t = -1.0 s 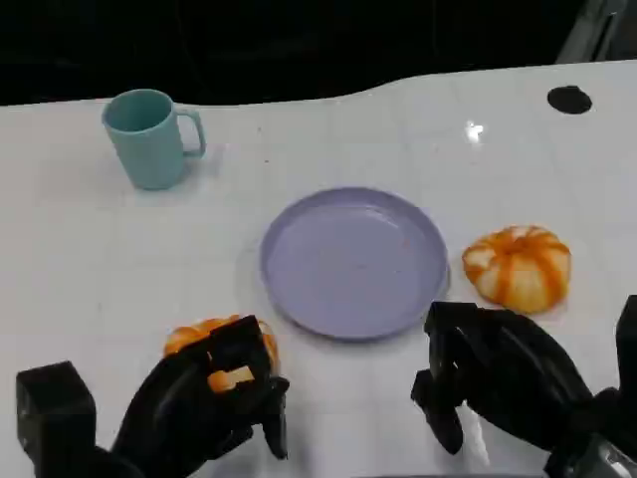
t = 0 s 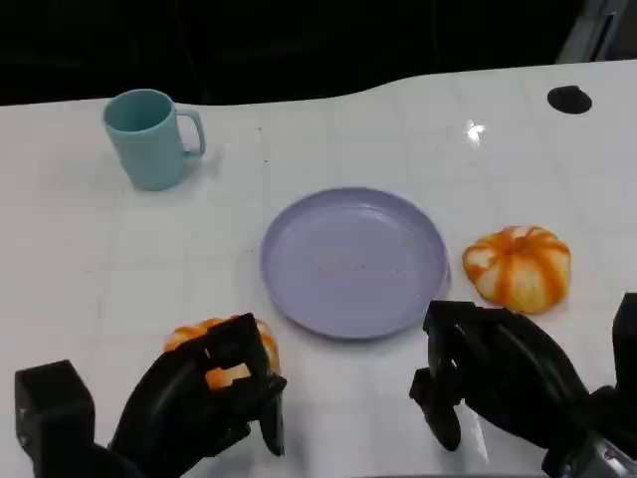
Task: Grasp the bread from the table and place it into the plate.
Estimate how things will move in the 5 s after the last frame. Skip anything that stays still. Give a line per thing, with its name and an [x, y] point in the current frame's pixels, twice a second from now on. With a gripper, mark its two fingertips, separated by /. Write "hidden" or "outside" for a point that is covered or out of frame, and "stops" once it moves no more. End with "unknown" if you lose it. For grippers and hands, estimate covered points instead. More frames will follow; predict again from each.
orange-striped round bread: [221, 363] [221, 363] [221, 363] [221, 363] [221, 363] [223, 364] [221, 362] [219, 338] [214, 284] [231, 238] [280, 222]
left gripper: [284, 382]/[279, 454] [268, 395]/[276, 383] [253, 407]/[274, 311] [227, 425]/[259, 298] [227, 417]/[259, 303] [237, 412]/[263, 318] [243, 395]/[252, 331] [234, 372]/[238, 322] [215, 331]/[229, 291] [218, 293]/[241, 257] [258, 267]/[287, 229]
right gripper: [411, 394]/[452, 449] [412, 395]/[453, 450] [414, 396]/[454, 451] [410, 397]/[451, 453] [412, 399]/[453, 455] [413, 403]/[455, 460] [416, 402]/[460, 459] stops

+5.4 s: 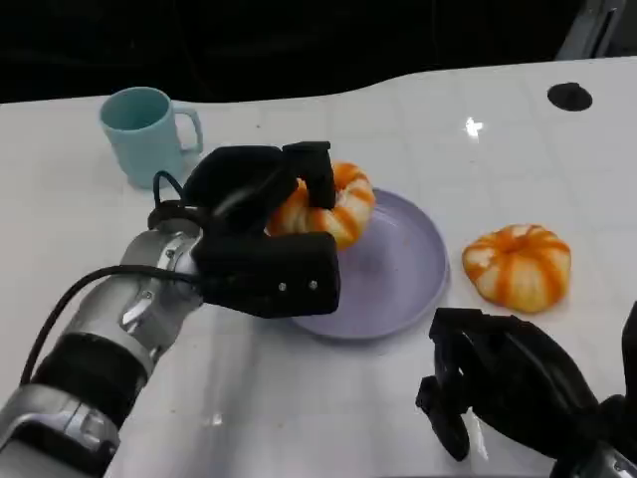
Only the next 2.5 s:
orange-striped round bread: [318, 209] [345, 257] [360, 286] stops
left gripper: [291, 247]/[324, 207] [307, 259]/[343, 204] [321, 274]/[356, 211] [334, 293]/[360, 234] [312, 338]/[313, 372] [302, 376]/[294, 444]
right gripper: [418, 403]/[460, 459] [411, 408]/[453, 465] [408, 411]/[452, 470] [414, 413]/[459, 473] [417, 415]/[462, 473] [418, 410]/[462, 466]

